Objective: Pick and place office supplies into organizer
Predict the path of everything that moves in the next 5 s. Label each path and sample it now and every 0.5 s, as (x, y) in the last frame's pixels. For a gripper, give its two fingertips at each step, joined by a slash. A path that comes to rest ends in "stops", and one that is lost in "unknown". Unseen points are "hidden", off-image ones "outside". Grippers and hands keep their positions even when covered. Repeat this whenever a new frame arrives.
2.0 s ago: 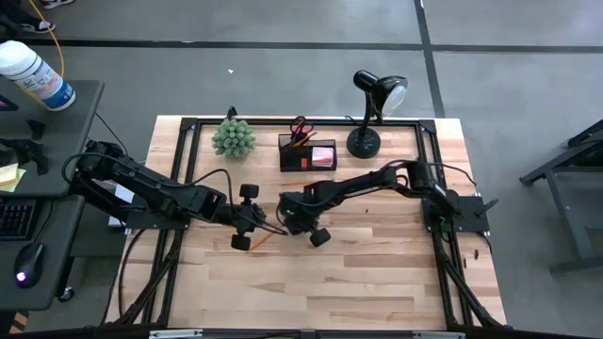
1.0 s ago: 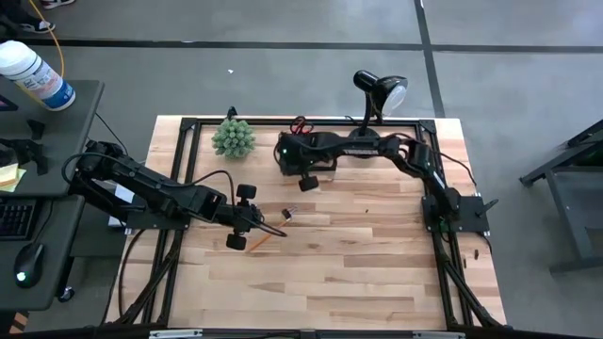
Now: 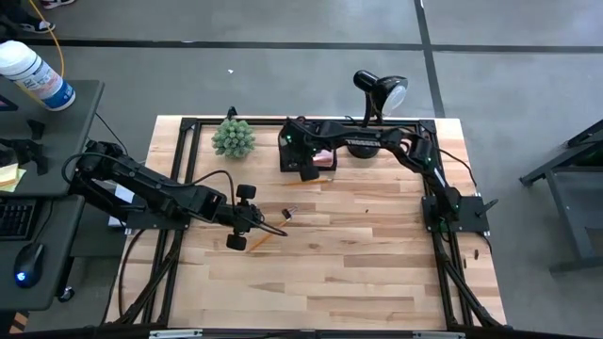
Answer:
robot's right gripper: (294, 162)/(293, 157) (291, 192)/(289, 188) (287, 203)/(285, 200) (289, 212)/(287, 209) (291, 215)/(290, 214) (296, 218)/(296, 217) (293, 212)/(293, 212) (286, 188)/(286, 188) (289, 158)/(289, 158) (293, 155)/(293, 155) (293, 160)/(292, 156)

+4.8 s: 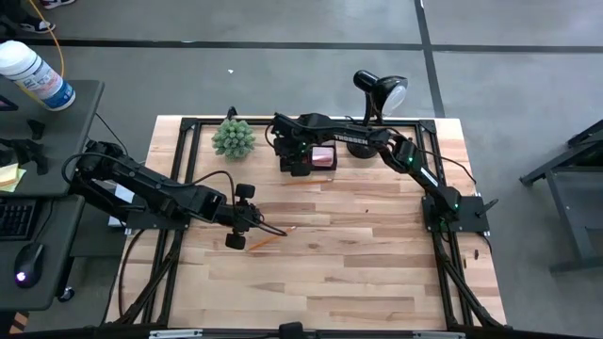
robot's left gripper: (259, 217)/(258, 220) (258, 216)/(258, 220) (259, 215)/(258, 218) (260, 215)/(260, 218) (276, 216)/(275, 220) (296, 175)/(296, 179) (298, 183)/(298, 187) (315, 179)/(314, 183) (333, 173)/(332, 176) (335, 176)/(334, 180) (331, 179)/(331, 182)
robot's right gripper: (292, 157)/(292, 155) (295, 169)/(295, 165) (312, 177)/(312, 177) (324, 188)/(324, 188) (347, 196)/(347, 196) (356, 191)/(356, 191) (346, 191)/(346, 191) (345, 192)/(345, 191) (350, 190)/(350, 190) (355, 191)/(355, 191) (356, 195)/(356, 195)

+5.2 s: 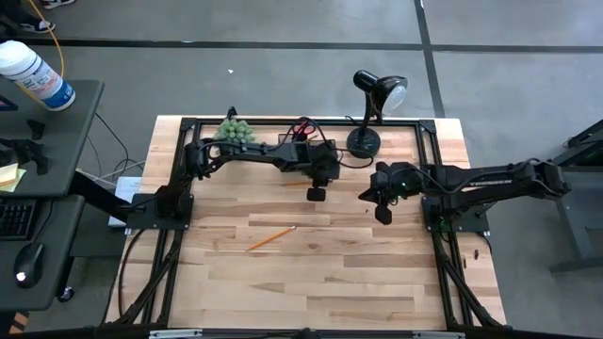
robot's left gripper: (331, 179)/(331, 182) (331, 173)/(330, 176) (337, 177)/(336, 180) (335, 174)/(333, 183) (335, 175)/(334, 183) (349, 183)/(345, 191) (338, 185)/(334, 193) (332, 177)/(331, 185) (335, 176)/(334, 184) (312, 167)/(311, 176) (293, 174)/(292, 183)
robot's right gripper: (357, 198)/(357, 198) (367, 197)/(367, 196) (369, 193)/(369, 193) stops

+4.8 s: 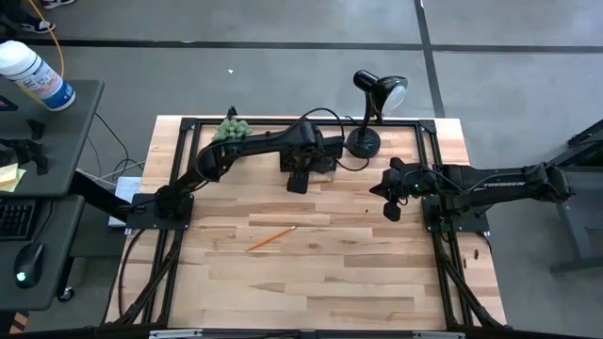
orange pencil: (271, 239) (271, 239) (271, 239) (271, 239) (271, 239) (271, 239) (271, 239) (270, 240) (272, 227) (282, 193) (291, 161)
robot's left gripper: (300, 168)/(298, 176) (289, 194)/(289, 203) (291, 219)/(293, 227) (295, 221)/(298, 229) (293, 222)/(295, 231) (293, 223)/(295, 231) (296, 228)/(298, 235) (296, 231)/(296, 231) (293, 230)/(293, 230) (300, 197)/(300, 197) (311, 142)/(311, 142)

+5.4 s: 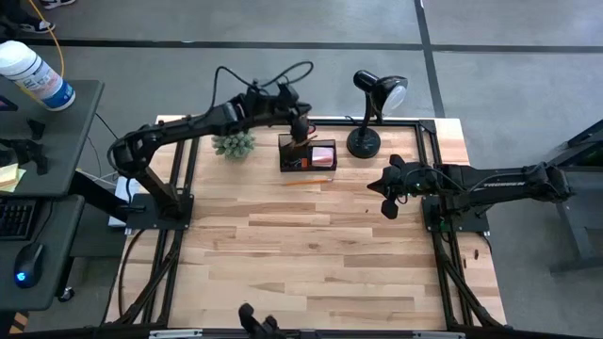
robot's left gripper: (311, 108)/(311, 108) (304, 96)/(304, 97) (312, 108)/(312, 108) (320, 120)/(320, 120) (315, 129)/(316, 130) (319, 124)/(321, 130) (326, 162)/(325, 168) (331, 176)/(332, 182) (338, 175)/(338, 181) (320, 180)/(320, 185) (294, 179)/(294, 184)
robot's right gripper: (366, 187)/(366, 187) (366, 187)/(366, 187) (367, 186)/(367, 186) (367, 184)/(367, 184) (367, 185)/(367, 184) (367, 184)/(367, 184) (369, 192)/(370, 192) (371, 203)/(371, 203) stops

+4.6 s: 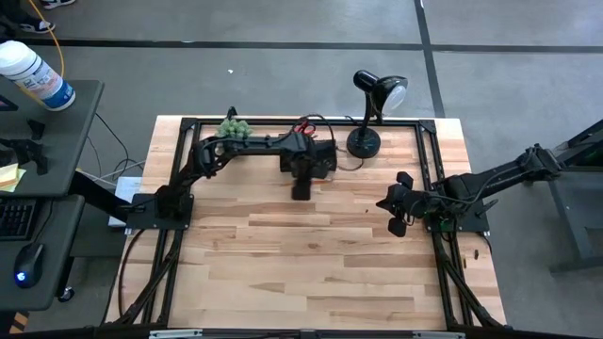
robot's left gripper: (307, 184)/(306, 188) (295, 177)/(294, 182) (282, 185)/(281, 190) (281, 182)/(281, 187) (281, 180)/(282, 184) (282, 180)/(283, 185) (283, 180)/(283, 185) (283, 182)/(283, 187) (283, 183)/(283, 187) (283, 185)/(283, 185) (291, 187)/(291, 187)

